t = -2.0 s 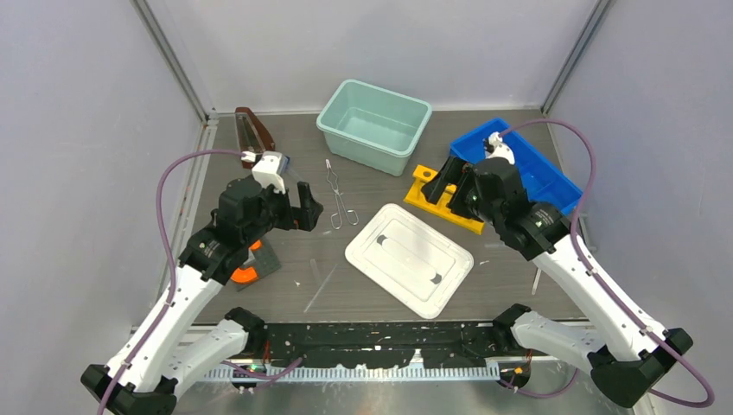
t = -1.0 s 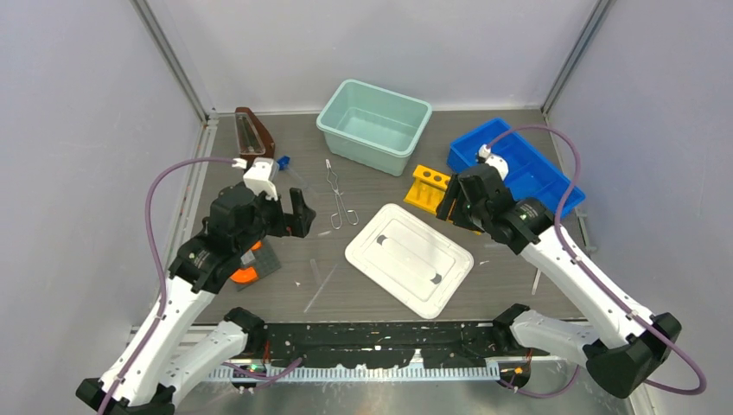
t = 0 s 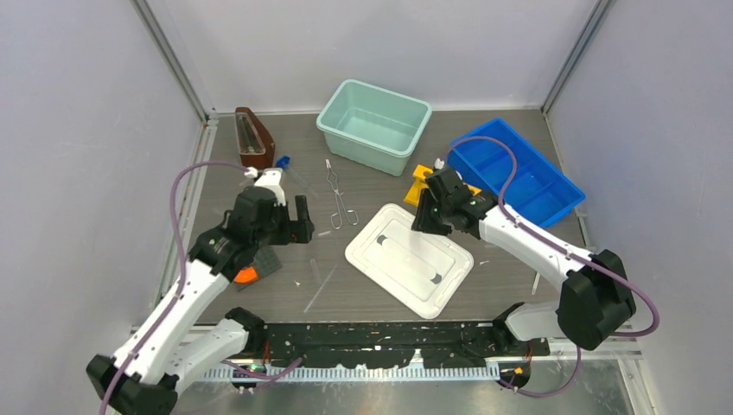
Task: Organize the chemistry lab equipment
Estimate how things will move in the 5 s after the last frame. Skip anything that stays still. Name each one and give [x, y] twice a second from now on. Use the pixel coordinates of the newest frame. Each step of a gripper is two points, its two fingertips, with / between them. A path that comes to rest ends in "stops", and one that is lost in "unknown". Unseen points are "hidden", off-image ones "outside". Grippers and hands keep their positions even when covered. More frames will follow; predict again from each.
clear glass test tube: [315, 271] [315, 271] [315, 270] [321, 262] [336, 242] [347, 248] [347, 252] [346, 252] [344, 250] [347, 243] [366, 223]
robot's left gripper: [279, 226]/[312, 226] [301, 257]/[316, 254] [310, 266]/[320, 264] [317, 259]/[321, 258] [337, 229]/[340, 229] [353, 238]/[356, 240] [353, 241]/[356, 243] [352, 242]/[355, 244] [348, 242]/[351, 245] [344, 238]/[351, 243] [335, 232]/[352, 243]
robot's right gripper: [413, 228]/[423, 230] [412, 227]/[422, 229] [412, 226]/[421, 228] [410, 224]/[420, 226] [391, 210]/[401, 213] [368, 220]/[377, 225] [354, 230]/[363, 235] [351, 237]/[357, 240] [349, 238]/[352, 240] [346, 231]/[348, 233] [367, 215]/[370, 217]

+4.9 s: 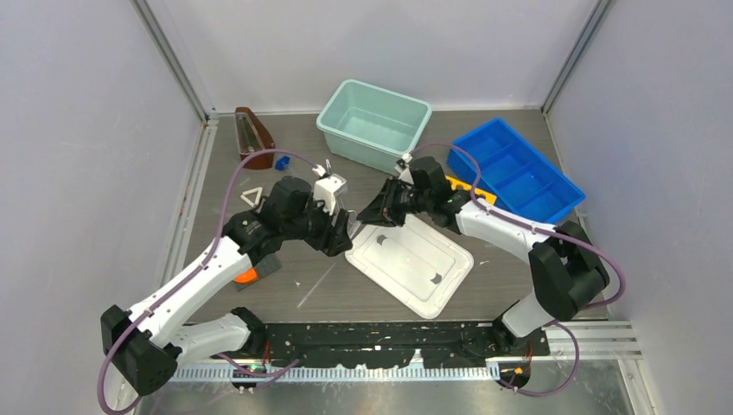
clear glass test tube: [356, 229] [405, 198] [425, 185] [425, 184] [424, 185] [424, 188] stops
robot's left gripper: [337, 233]/[352, 244] [321, 224]/[349, 242] [313, 227]/[342, 244] stops
robot's right gripper: [360, 218]/[362, 220] [415, 189]/[418, 191] [428, 174]/[432, 174] [423, 167]/[427, 167] [424, 174]/[429, 174] [423, 175]/[427, 175] [420, 185]/[428, 185] [436, 185]/[449, 190] [487, 225]/[495, 232] [505, 235]/[509, 243] [497, 242]/[499, 249]

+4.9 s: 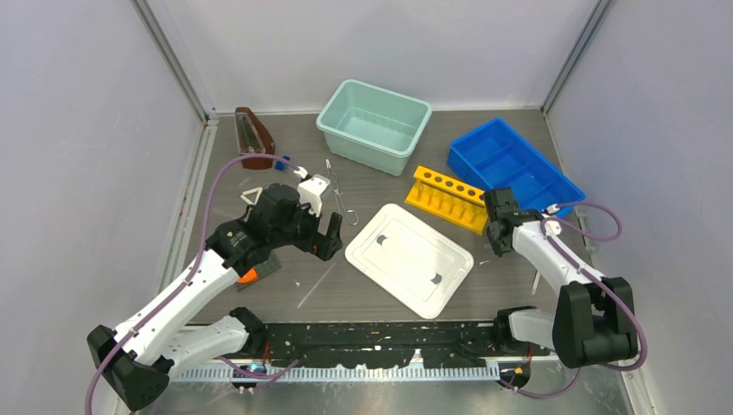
small clear vial: [494, 245] [494, 245] [494, 245] [494, 246] [507, 227] [524, 217] [539, 210] [537, 216] stops
robot's right gripper: [498, 240]/[501, 247] [496, 242]/[499, 252] [498, 244]/[500, 253] [496, 248]/[497, 250] [514, 225]/[514, 227] [540, 197]/[541, 198] [550, 209]/[551, 210] [541, 213]/[543, 214] [536, 211]/[541, 216] [538, 200]/[546, 210] [539, 223]/[545, 234]

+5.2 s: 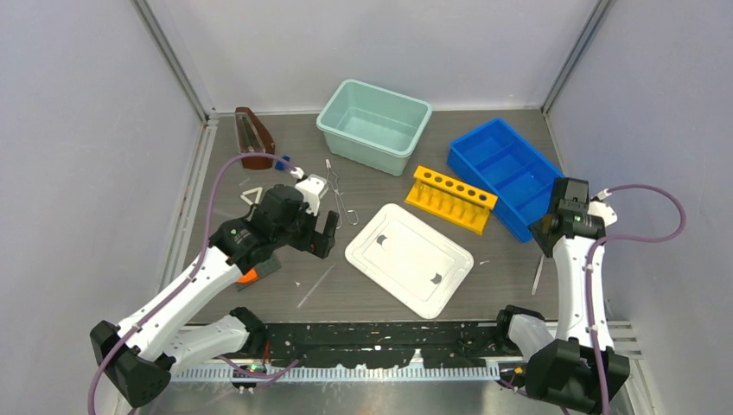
metal tweezers: [537, 275] [537, 275] [537, 275] [536, 273] [530, 264] [543, 266] [540, 237] [501, 199] [429, 150] [402, 127] [395, 133]
robot's right gripper: [538, 237]/[545, 248] [540, 254]/[549, 273] [542, 258]/[551, 279] [535, 260]/[543, 278] [538, 263]/[540, 267] [544, 267]/[545, 270] [556, 234]/[557, 237] [499, 195]/[501, 198] [418, 141]/[421, 141] [401, 116]/[404, 116] [390, 125]/[393, 125]

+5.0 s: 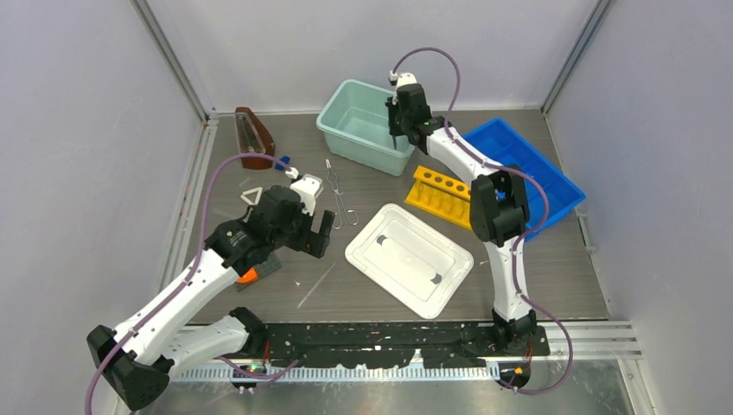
clear plastic pipette: [316, 287] [316, 287] [316, 287] [316, 287] [316, 286] [315, 285] [329, 271] [348, 250] [376, 223] [387, 213] [395, 210]
robot's left gripper: [296, 226]/[329, 240] [294, 225]/[327, 239] [285, 221]/[320, 232] [304, 250]/[329, 256] [309, 270]/[327, 273] [316, 277]/[323, 278] [322, 273]/[322, 273] [353, 238]/[354, 238] [381, 211]/[381, 211] [390, 203]/[390, 203] [388, 204]/[391, 204]
robot's right gripper: [391, 124]/[394, 123] [389, 122]/[401, 119] [419, 130]/[432, 132] [433, 189]/[446, 192] [440, 190]/[452, 193] [441, 192]/[452, 195] [440, 194]/[451, 198] [415, 208]/[428, 211] [402, 207]/[408, 209] [387, 215]/[392, 217] [387, 222]/[387, 222]

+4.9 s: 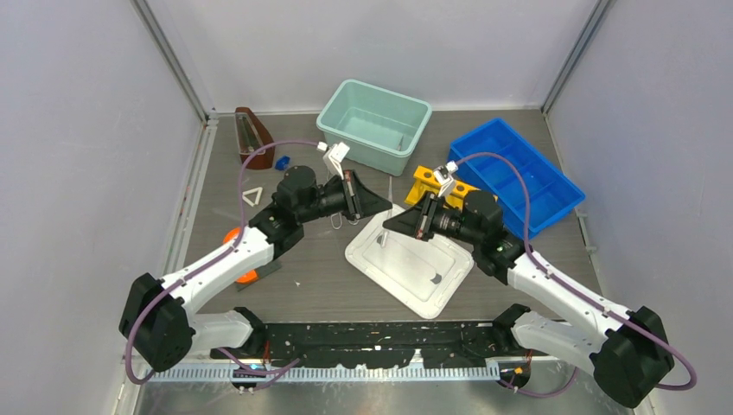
clear plastic pipette: [388, 212] [415, 202] [466, 198] [527, 195] [532, 198] [535, 202] [536, 207] hidden [536, 207] hidden hidden
robot's left gripper: [391, 203]/[391, 203] [367, 204]/[391, 211] [337, 210]/[366, 222] [326, 215]/[357, 231] [321, 213]/[352, 229] [318, 212]/[350, 228] [316, 210]/[348, 227] [305, 206]/[340, 217] [307, 219]/[327, 220] [321, 235]/[336, 235] [328, 234]/[339, 233]
robot's right gripper: [385, 223]/[385, 223] [409, 212]/[409, 212] [479, 182]/[479, 182] [540, 192]/[540, 192] [553, 200]/[553, 200] [547, 207]/[548, 208] [546, 203]/[555, 212] [503, 187]/[513, 195] [458, 219]/[466, 222] [467, 226]/[474, 230] [469, 228]/[477, 232]

